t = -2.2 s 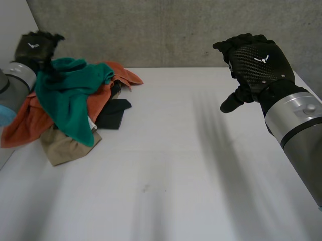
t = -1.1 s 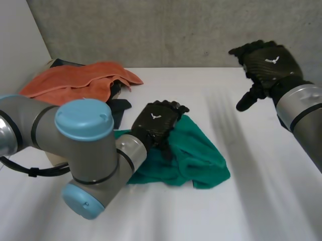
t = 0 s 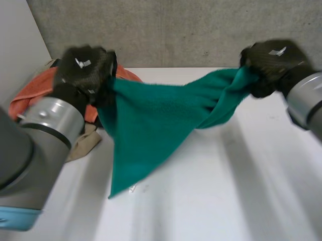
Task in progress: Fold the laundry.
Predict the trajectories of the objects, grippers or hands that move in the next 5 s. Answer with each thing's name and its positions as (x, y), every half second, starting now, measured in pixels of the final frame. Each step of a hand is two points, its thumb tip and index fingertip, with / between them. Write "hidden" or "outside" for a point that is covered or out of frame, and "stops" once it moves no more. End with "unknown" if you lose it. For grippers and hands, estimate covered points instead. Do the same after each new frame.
green towel: (162, 118) (169, 136) (172, 149) (167, 152) (170, 146) (182, 135) (192, 114) (192, 113) (185, 126) (177, 138) (171, 143)
left robot hand: (109, 100)/(113, 80) (124, 134)/(128, 118) (128, 145)/(137, 116) (120, 127)/(136, 79) (129, 122)/(143, 84) (149, 120)/(158, 100) (148, 107)/(153, 101) (133, 121)/(144, 81) (138, 150)/(148, 118) (140, 167)/(148, 145) (127, 139)/(139, 99)
right robot hand: (255, 93)/(245, 73) (206, 94)/(199, 56) (196, 118)/(189, 72) (219, 149)/(212, 120) (212, 125)/(207, 113) (209, 83)/(204, 69) (209, 40)/(204, 24) (202, 52)/(194, 34) (208, 83)/(199, 67) (212, 107)/(203, 92) (200, 91)/(190, 76)

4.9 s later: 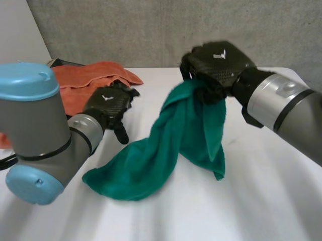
green towel: (169, 143) (182, 141) (194, 131) (200, 125) (192, 125) (181, 127) (174, 126) (174, 135) (175, 143) (174, 145) (181, 96)
left robot hand: (125, 142)/(139, 94) (135, 127)/(139, 118) (140, 138)/(148, 107) (152, 151)/(161, 117) (152, 137)/(156, 123) (128, 119)/(134, 107) (128, 151)/(137, 135) (127, 161)/(141, 138) (126, 171)/(146, 141) (119, 161)/(133, 144) (103, 113)/(114, 95)
right robot hand: (197, 95)/(187, 80) (210, 72)/(203, 56) (208, 84)/(199, 68) (202, 89)/(192, 71) (207, 89)/(198, 70) (226, 107)/(219, 92) (225, 135)/(216, 117) (229, 157)/(218, 133) (233, 180)/(219, 149) (242, 155)/(229, 137) (257, 100)/(246, 82)

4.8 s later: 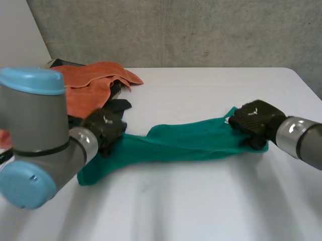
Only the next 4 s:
green towel: (174, 145) (191, 23) (184, 131) (184, 131) (188, 142) (194, 156) (201, 103) (189, 50) (204, 145)
left robot hand: (107, 155)/(121, 136) (99, 50)/(105, 34) (114, 161)/(122, 147) (102, 167)/(111, 144) (91, 185)/(105, 159) (80, 205)/(99, 179) (94, 69)/(102, 55) (88, 51)/(93, 36) (99, 191)/(111, 176)
right robot hand: (247, 144)/(232, 126) (272, 34)/(266, 18) (250, 148)/(241, 131) (266, 153)/(254, 132) (283, 165)/(269, 146) (300, 179)/(285, 163) (303, 71)/(295, 59) (300, 45)/(292, 33) (319, 169)/(309, 161)

